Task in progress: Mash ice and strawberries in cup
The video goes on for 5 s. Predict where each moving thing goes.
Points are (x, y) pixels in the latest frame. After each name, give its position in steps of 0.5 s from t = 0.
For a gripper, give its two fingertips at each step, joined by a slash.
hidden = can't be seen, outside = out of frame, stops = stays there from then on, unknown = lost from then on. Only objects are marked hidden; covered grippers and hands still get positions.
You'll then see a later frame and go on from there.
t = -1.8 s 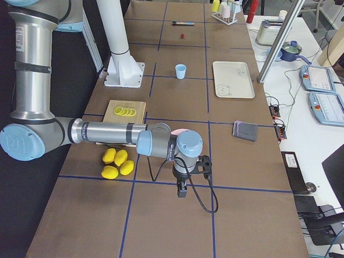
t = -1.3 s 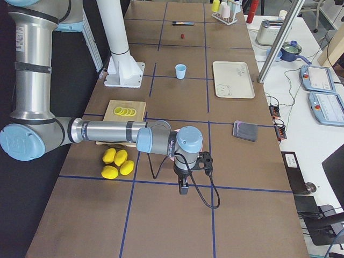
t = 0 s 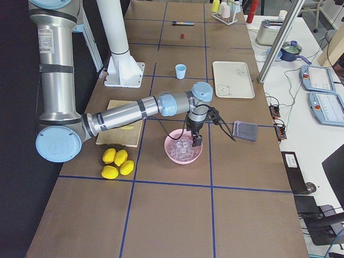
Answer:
clear ice cube: (190, 146) (190, 146) (190, 146) (190, 146) (190, 146) (190, 146) (190, 146) (190, 146) (193, 128) (196, 103) (197, 81)
robot's right gripper: (189, 130)/(194, 144) (190, 126)/(195, 140) (192, 128)/(197, 142) (187, 134)/(191, 146) (186, 139)/(189, 149) (185, 140)/(188, 150) (185, 141)/(187, 149) (184, 144)/(186, 148) (191, 133)/(192, 138) (205, 101)/(205, 105) (196, 77)/(196, 80)

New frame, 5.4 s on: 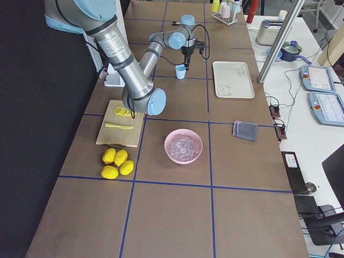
clear ice cube: (187, 69) (183, 67) (180, 66) hidden hidden hidden hidden hidden hidden hidden hidden
robot's right gripper: (186, 67)/(186, 69) (181, 64)/(180, 67) (180, 64)/(179, 69) (186, 62)/(184, 70) (195, 79)/(195, 89) (191, 106)/(193, 119) (184, 127)/(187, 141) (181, 134)/(184, 146) (178, 137)/(180, 148) (177, 141)/(178, 149) (177, 144)/(178, 148)

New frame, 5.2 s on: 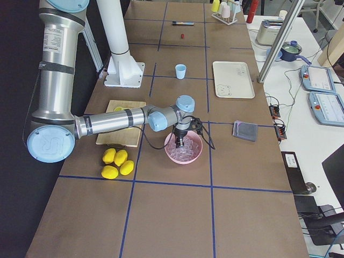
clear ice cube: (180, 146) (186, 128) (187, 104) (187, 80) (182, 68) hidden hidden hidden hidden hidden hidden
robot's right gripper: (177, 143)/(178, 147) (182, 129)/(183, 133) (192, 94)/(193, 98) (189, 74)/(189, 77) (181, 66)/(181, 69) (179, 66)/(179, 68) (180, 63)/(179, 70) (189, 66)/(188, 75) (194, 93)/(196, 103) (186, 126)/(191, 138) (180, 142)/(186, 154)

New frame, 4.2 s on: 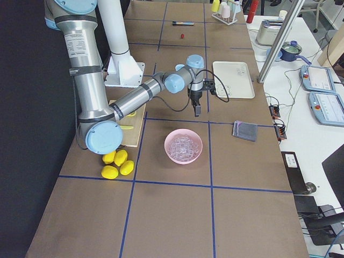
clear ice cube: (186, 153) (186, 153) (186, 153) (186, 153) (186, 153) (186, 152) (187, 147) (195, 123) (196, 102) (189, 83) (182, 65)
robot's right gripper: (193, 106)/(197, 117) (182, 133)/(187, 145) (180, 144)/(186, 156) (180, 147)/(185, 157) (180, 147)/(184, 156) (181, 149)/(183, 154) (183, 148)/(185, 152) (194, 130)/(196, 134) (197, 93)/(197, 96) (186, 69)/(186, 72) (182, 63)/(182, 66)

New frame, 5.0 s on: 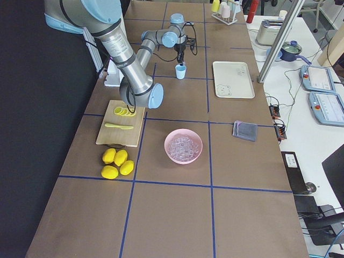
robot's left gripper: outside outside outside outside outside outside outside (198, 1)/(195, 5) (193, 15)/(191, 20) (186, 28)/(185, 34) (185, 33)/(183, 38)
robot's right gripper: (182, 63)/(182, 66) (180, 64)/(179, 67) (181, 61)/(179, 69) (195, 65)/(193, 74) (212, 84)/(214, 95) (219, 114)/(226, 127) (197, 158)/(204, 175) (177, 177)/(179, 198) stops

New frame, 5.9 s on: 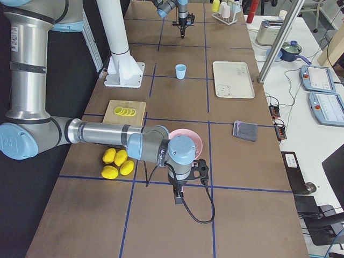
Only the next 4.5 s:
red strawberry: (183, 36) (186, 36) (188, 36) (188, 41) (185, 51) (183, 59) (182, 60) hidden hidden hidden
robot's left gripper: (183, 37)/(182, 39) (183, 37)/(183, 39) (188, 36)/(187, 38) (189, 39)/(189, 41) (185, 54)/(185, 56) (182, 59)/(183, 62) (181, 57)/(182, 64) (186, 48)/(185, 55) (201, 23)/(199, 29) (199, 3)/(196, 8)

